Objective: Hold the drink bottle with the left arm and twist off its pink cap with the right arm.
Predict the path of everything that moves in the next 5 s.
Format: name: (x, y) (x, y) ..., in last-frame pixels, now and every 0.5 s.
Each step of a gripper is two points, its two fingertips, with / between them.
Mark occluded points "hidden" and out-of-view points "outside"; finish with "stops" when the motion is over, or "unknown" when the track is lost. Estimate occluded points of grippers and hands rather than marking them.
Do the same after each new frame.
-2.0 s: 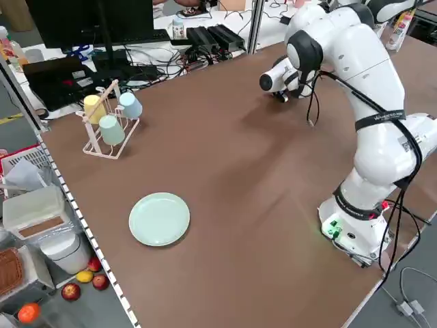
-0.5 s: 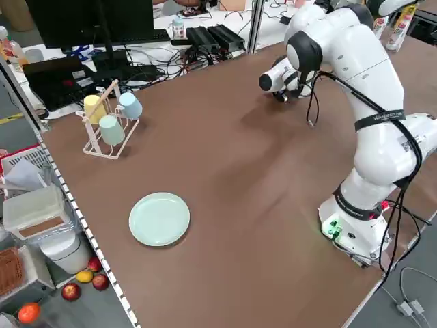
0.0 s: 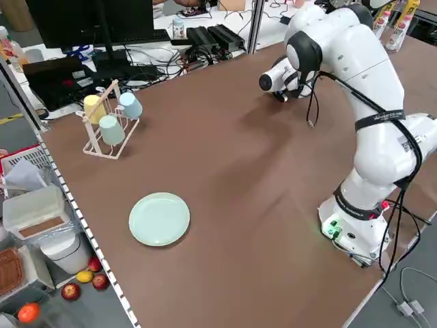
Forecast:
left gripper: (295, 71)/(306, 77) (295, 71)/(306, 77) (295, 71)/(306, 77) (295, 71)/(306, 77) (295, 71)/(306, 77) (295, 71)/(306, 77) (295, 71)/(306, 77) (293, 71)/(305, 78) (290, 72)/(305, 80) (287, 72)/(304, 82) (276, 77)/(290, 85)
right gripper: (305, 50)/(313, 51) (307, 51)/(315, 53) (309, 53)/(317, 55) (311, 55)/(319, 57) (318, 68)/(325, 71) (317, 69)/(326, 73) (316, 70)/(326, 74) (316, 66)/(327, 70) (317, 61)/(328, 65) (318, 56)/(329, 60) outside

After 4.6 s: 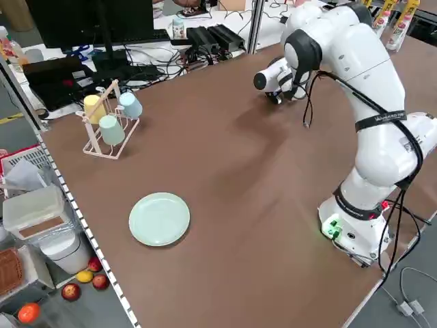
left gripper: (287, 72)/(304, 82) (273, 78)/(287, 85) (260, 84)/(270, 89) (247, 90)/(253, 92) (232, 69)/(241, 71) (217, 49)/(229, 50) (203, 29)/(217, 29) outside outside outside outside

